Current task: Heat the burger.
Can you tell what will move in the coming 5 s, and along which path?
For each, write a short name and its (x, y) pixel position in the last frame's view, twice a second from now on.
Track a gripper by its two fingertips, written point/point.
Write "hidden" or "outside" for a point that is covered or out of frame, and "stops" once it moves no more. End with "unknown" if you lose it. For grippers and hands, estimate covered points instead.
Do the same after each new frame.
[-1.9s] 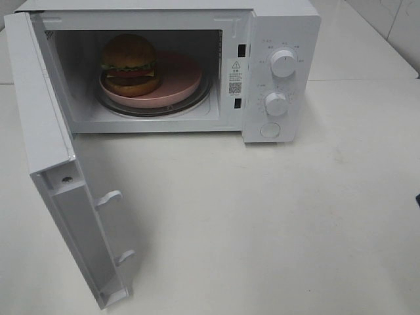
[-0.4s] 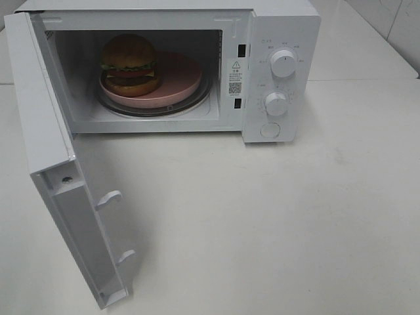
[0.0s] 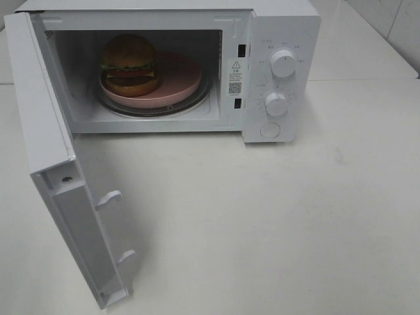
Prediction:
white microwave door: (60, 150) (60, 150) (60, 150) (60, 150) (60, 150) (60, 150) (60, 150) (60, 150) (60, 150) (95, 137) (130, 99)
left gripper: outside outside outside outside outside outside outside outside (8, 108)/(13, 148) (50, 106)/(55, 142) (93, 90)/(110, 119)

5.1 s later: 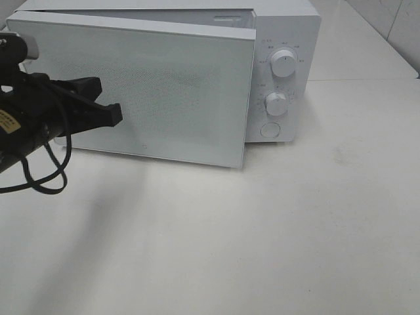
white microwave door: (136, 91) (136, 85) (136, 83) (136, 82) stops
left gripper: (100, 86)/(121, 114) (133, 60)/(157, 81) (168, 55)/(194, 75) (198, 51)/(224, 71) (208, 50)/(233, 68) (196, 66)/(227, 79) (155, 135)/(213, 152) (90, 164)/(160, 178) (15, 144)/(39, 153) outside outside

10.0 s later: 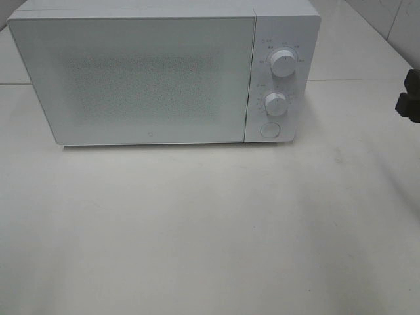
right gripper: (409, 74)/(419, 75) (346, 104)/(407, 105) (306, 115)/(369, 115) (285, 100)/(345, 100) (271, 109)/(328, 108) (265, 103)/(318, 102) (268, 95)/(318, 95) (261, 96)/(308, 96) (256, 98)/(300, 98) (257, 101)/(295, 100) (259, 104)/(291, 103)

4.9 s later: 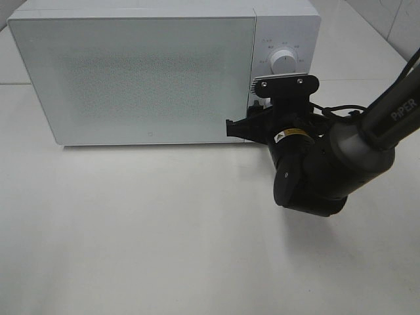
right gripper: (259, 104)/(292, 102) (263, 103)/(289, 104) (269, 96)/(284, 111) (274, 93)/(276, 115) (274, 93)/(275, 115) (274, 93)/(275, 115) (276, 91)/(276, 121) (269, 96)/(277, 130) (259, 106)/(249, 139) (247, 148)/(255, 190) (260, 176)/(307, 200)

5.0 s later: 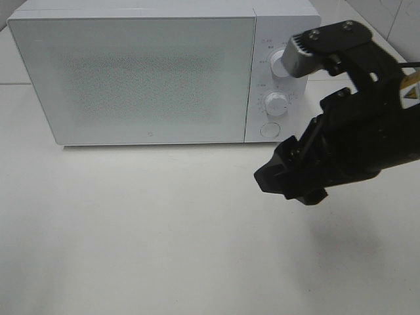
right gripper: (260, 176)/(307, 200) (331, 188)/(376, 151) outside outside outside outside outside outside outside outside outside

